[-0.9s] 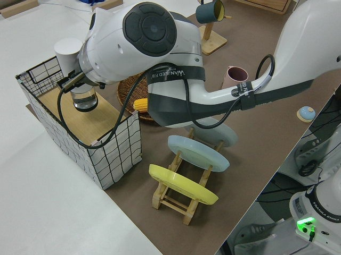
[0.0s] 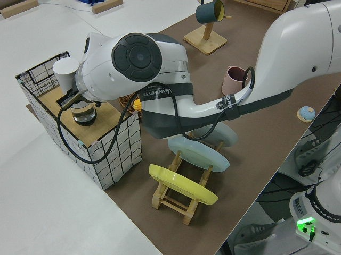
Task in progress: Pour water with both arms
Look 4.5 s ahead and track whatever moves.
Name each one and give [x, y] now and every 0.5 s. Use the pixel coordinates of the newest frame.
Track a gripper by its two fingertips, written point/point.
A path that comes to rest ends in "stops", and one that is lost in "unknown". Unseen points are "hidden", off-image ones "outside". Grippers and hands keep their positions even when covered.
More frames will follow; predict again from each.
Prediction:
black robot gripper: [70, 104]/[88, 93] [69, 104]/[90, 92] [68, 105]/[92, 90] [71, 105]/[98, 89] [88, 102]/[115, 86] [115, 83]/[141, 68] [144, 62]/[169, 47] [170, 44]/[194, 30] [187, 36]/[210, 23] [204, 28]/[226, 17]

